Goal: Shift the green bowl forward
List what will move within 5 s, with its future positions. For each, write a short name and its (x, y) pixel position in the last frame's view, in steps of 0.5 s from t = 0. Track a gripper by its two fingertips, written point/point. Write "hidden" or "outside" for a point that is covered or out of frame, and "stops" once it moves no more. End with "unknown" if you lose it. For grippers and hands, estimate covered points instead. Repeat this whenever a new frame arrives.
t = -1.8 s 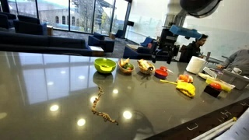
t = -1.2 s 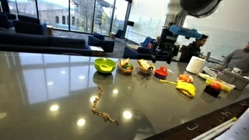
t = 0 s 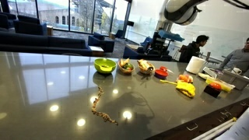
gripper: (157, 61)/(146, 59) (150, 59)/(140, 58) (141, 60)/(132, 58) (133, 62)/(125, 61) (127, 61)/(118, 59) (123, 62)/(114, 60) (123, 64)/(113, 62) (122, 65)/(113, 63) stops

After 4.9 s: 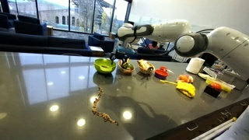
green bowl: (105, 66) (105, 66) (104, 66) (103, 67) (102, 67) (101, 66) (101, 64) (101, 64) (104, 66) (109, 69) (114, 73)
gripper: (121, 66)/(112, 64) (118, 67)/(113, 67) (115, 68)/(114, 67) (115, 68)/(114, 68) (114, 68)/(114, 68) (113, 67)/(112, 67) (114, 66)/(113, 65) (114, 65)/(114, 65) (117, 67)/(116, 67) (120, 69)/(120, 69) (127, 73)/(126, 73)

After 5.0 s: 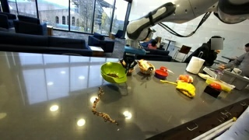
green bowl: (114, 73) (122, 76) (127, 78) (131, 79) (135, 78) (139, 76) (144, 75) (147, 75) (149, 74) (151, 74) (154, 75)
gripper: (127, 73)/(126, 73) (134, 77)/(134, 77) (140, 80)/(140, 80) (144, 83)/(143, 82) (146, 83)/(145, 83) (152, 82)/(151, 82) (157, 80)/(156, 79) (160, 80)/(159, 79) (161, 81)/(160, 80) (162, 81)/(161, 81) (166, 83)/(165, 82)

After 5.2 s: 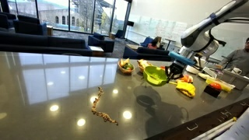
green bowl: (156, 76) (155, 77) (155, 80) (155, 84) (154, 86) stops
gripper: (167, 83)/(166, 83) (166, 84)/(165, 84) (166, 87)/(165, 87) (166, 92)/(165, 91) (165, 94)/(164, 93) (163, 93)/(161, 91) (163, 92)/(155, 87) (163, 94)/(151, 87) (163, 92)/(151, 86) (166, 82)/(153, 78) (167, 72)/(154, 71)

